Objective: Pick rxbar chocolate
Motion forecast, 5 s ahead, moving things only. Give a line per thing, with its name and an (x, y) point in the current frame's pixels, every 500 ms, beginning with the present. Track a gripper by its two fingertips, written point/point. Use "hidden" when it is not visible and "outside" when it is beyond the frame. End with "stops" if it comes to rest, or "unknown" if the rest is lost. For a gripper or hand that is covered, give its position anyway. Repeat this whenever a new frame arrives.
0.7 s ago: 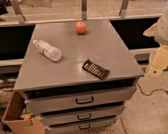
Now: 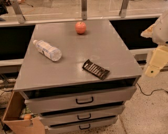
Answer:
black chocolate RXBAR: (96, 69) (96, 69) (96, 69) (96, 69) (96, 69) (96, 69) (96, 69) (97, 68) (97, 65) (97, 59) (99, 48)
robot gripper: (147, 78)/(141, 35) (129, 78)/(130, 41) (113, 78)/(120, 45) (98, 78)/(109, 49) (89, 78)/(103, 53) (85, 78)/(99, 57) (83, 76)/(96, 59) (86, 70)/(93, 60) (86, 66)/(91, 58) (86, 60)/(91, 52) (88, 49)/(93, 39)

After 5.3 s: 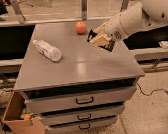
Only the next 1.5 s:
black chocolate RXBAR: (101, 41) (100, 40) (100, 33) (101, 27)
robot gripper: (91, 42)/(94, 32) (90, 41)/(93, 31) (90, 34)/(93, 24) (91, 29)/(94, 18)

